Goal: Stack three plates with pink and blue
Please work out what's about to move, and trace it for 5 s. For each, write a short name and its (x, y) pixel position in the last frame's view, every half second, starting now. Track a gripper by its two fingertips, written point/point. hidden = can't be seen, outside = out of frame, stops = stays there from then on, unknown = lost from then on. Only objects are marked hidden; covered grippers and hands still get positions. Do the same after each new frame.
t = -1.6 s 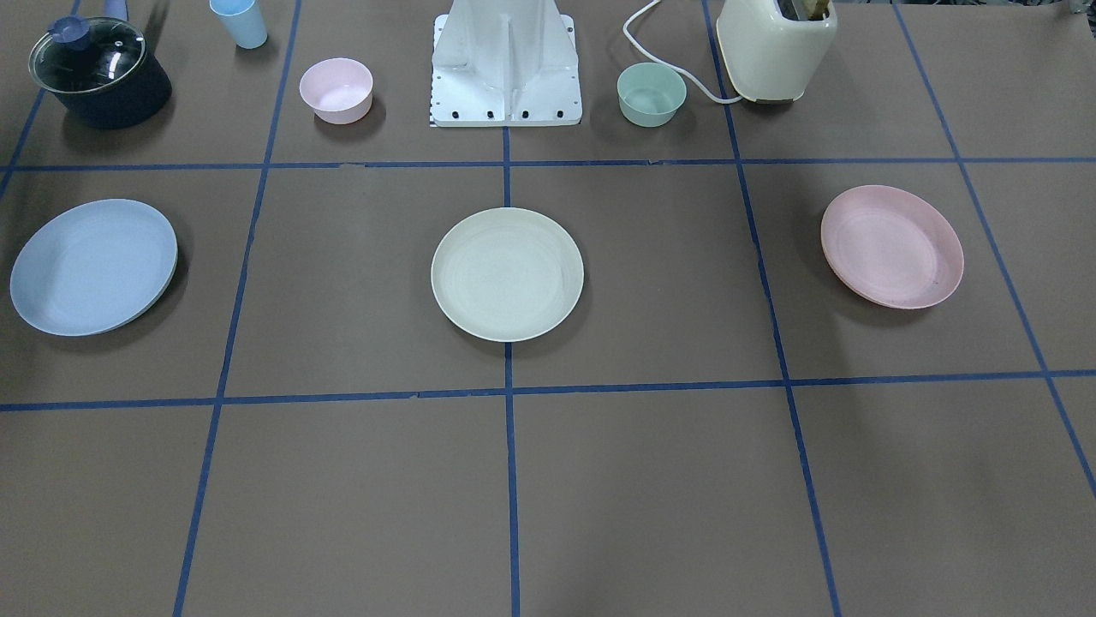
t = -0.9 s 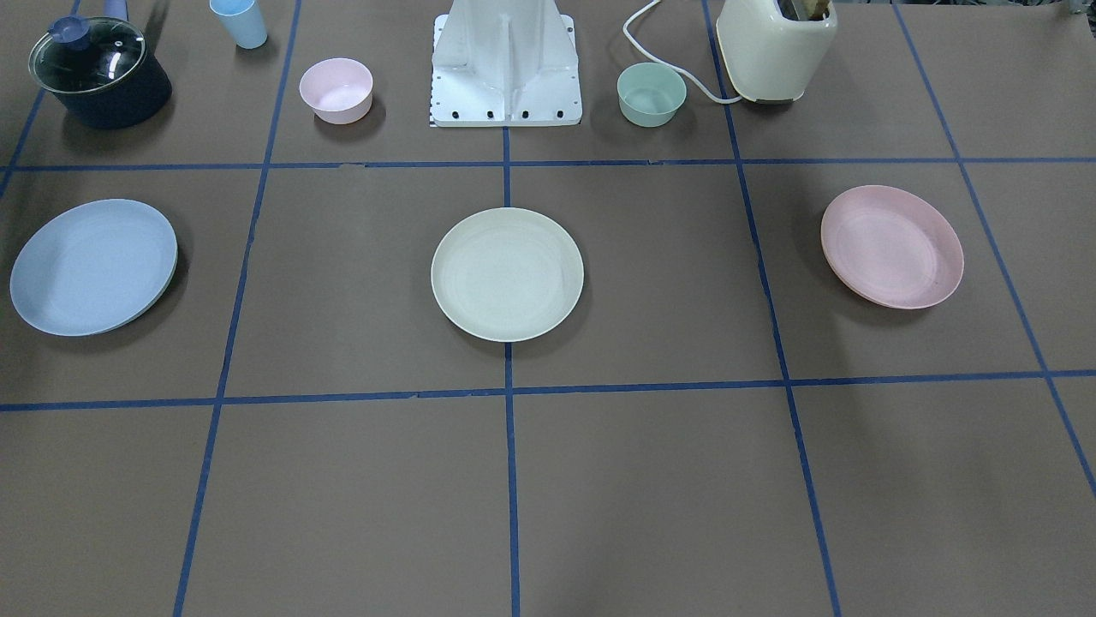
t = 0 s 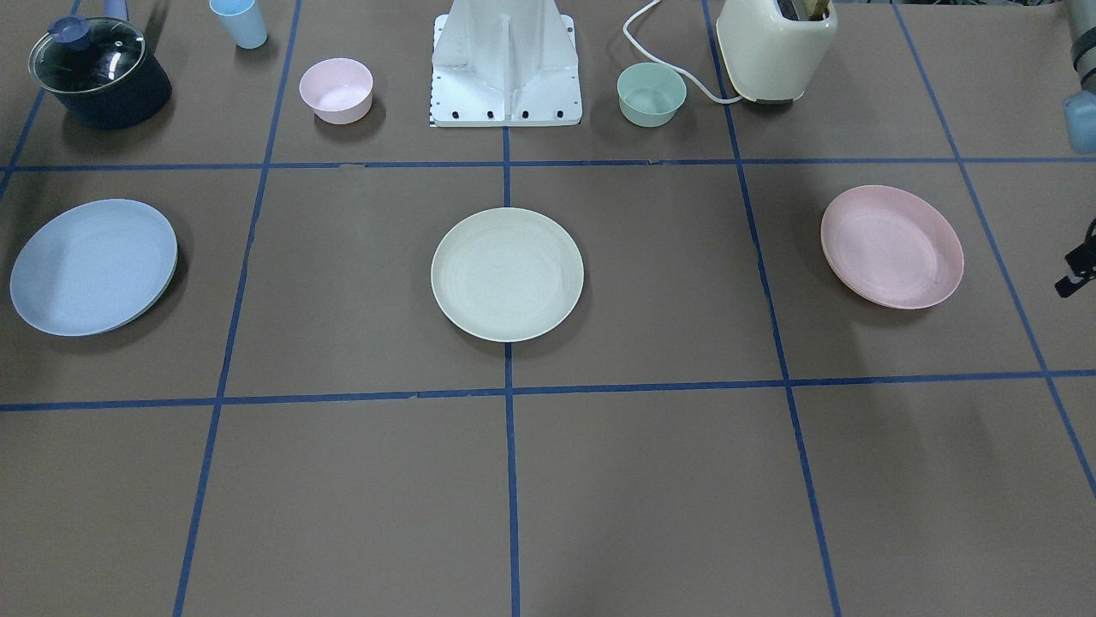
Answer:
pink plate: (892, 247) (892, 247) (892, 247) (892, 247) (892, 247) (871, 246) (849, 244) (815, 245) (707, 258) (600, 270) (518, 277)
robot's left gripper: outside/(1042, 292) (1028, 288)/(974, 280) (988, 272)/(941, 262) (972, 263)/(934, 254) (956, 260)/(943, 256) (950, 258)/(946, 257) (931, 248)/(928, 247) (888, 249)/(886, 248) (772, 250)/(770, 250) (639, 255)/(636, 255) (578, 249)/(576, 250)

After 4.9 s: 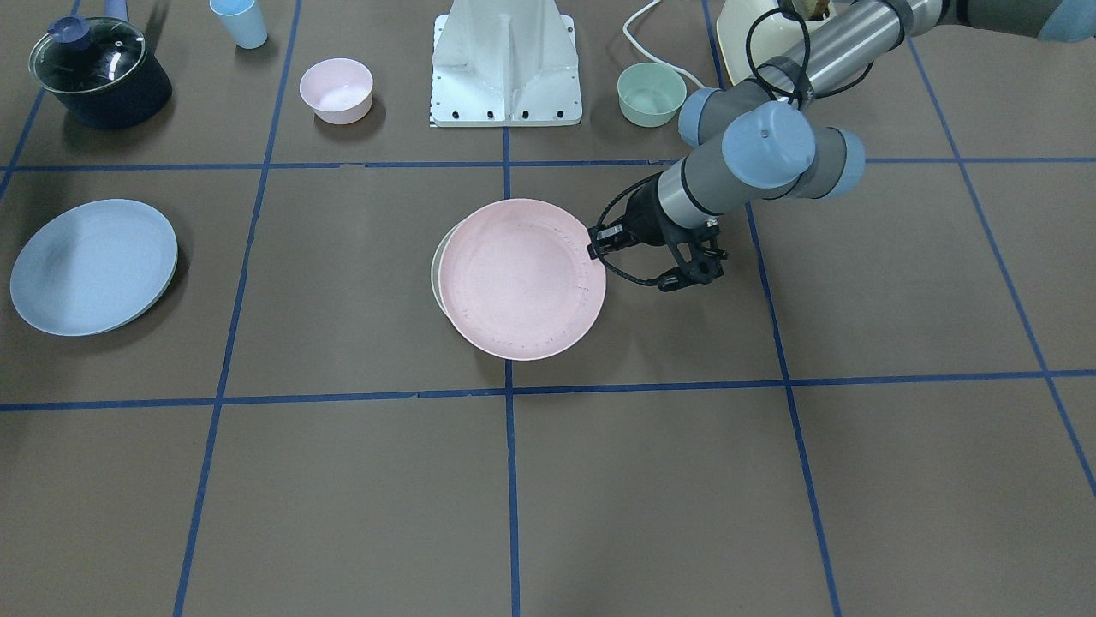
pink plate: (522, 279) (507, 270) (492, 261) (491, 258) (496, 261) (500, 267) stops
robot's left gripper: (595, 253)/(593, 254) (555, 243)/(553, 244) (553, 245)/(551, 245) (561, 236)/(559, 236) (564, 241)/(562, 242) (570, 245)/(566, 245) (586, 241)/(550, 244) (607, 228)/(556, 229) (653, 248)/(600, 245) (673, 252)/(619, 246) (673, 247)/(619, 240)
robot's right gripper: outside outside outside outside outside outside outside outside (37, 311)/outside (44, 297)/outside (41, 295)/outside

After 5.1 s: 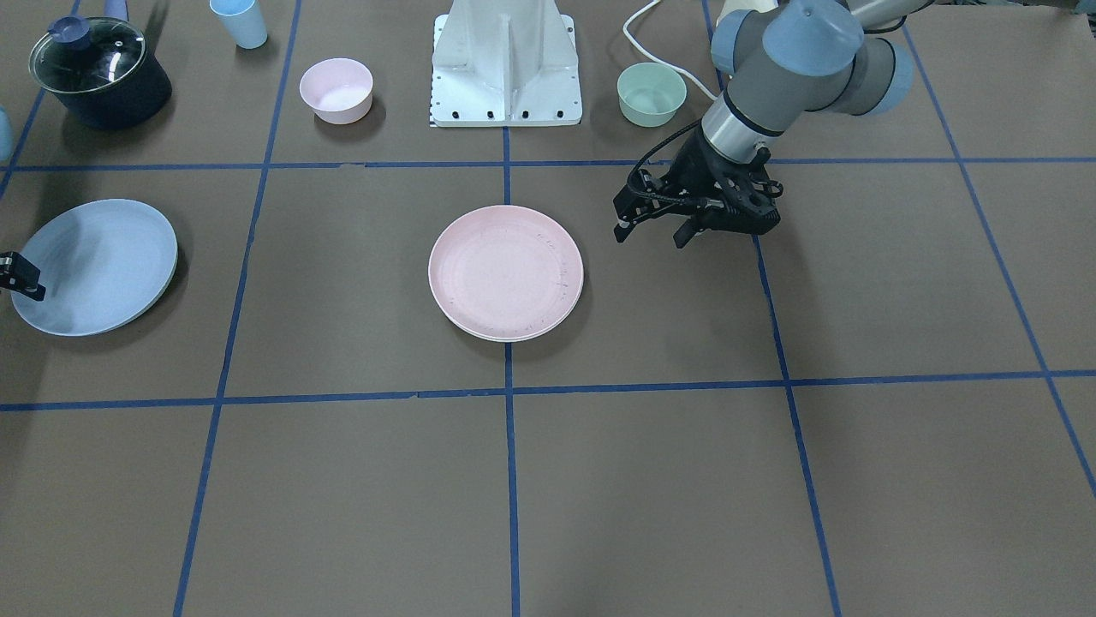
blue plate: (94, 267) (104, 276) (115, 284) (183, 317) (331, 323) (462, 307) (488, 289) (515, 270) stops
robot's left gripper: (674, 243)/(619, 237) (675, 237)/(619, 231) (675, 237)/(620, 231) (693, 243)/(637, 237) (780, 271)/(721, 261) (827, 276)/(766, 266) stops
robot's right gripper: (36, 295)/outside (28, 293)/(20, 294) (41, 283)/(37, 283) (93, 315)/(90, 315) (275, 320)/(272, 320) (414, 286)/(411, 286) (452, 264)/(450, 264) (450, 257)/(448, 257) (445, 251)/(443, 251) stops

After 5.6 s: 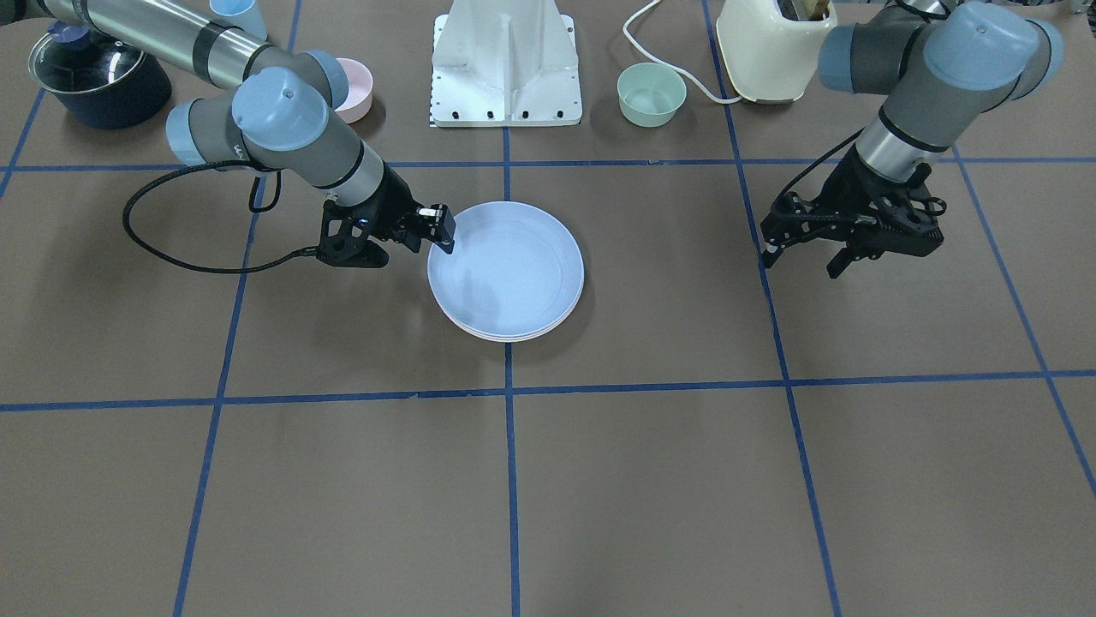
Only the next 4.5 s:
robot's left gripper: (826, 274)/(766, 264) (841, 279)/(779, 266) (948, 299)/(881, 280) outside/(1050, 307) outside outside stops
robot's right gripper: (450, 252)/(410, 251) (390, 288)/(336, 281) (227, 316)/(168, 315) (28, 316)/outside outside outside outside stops

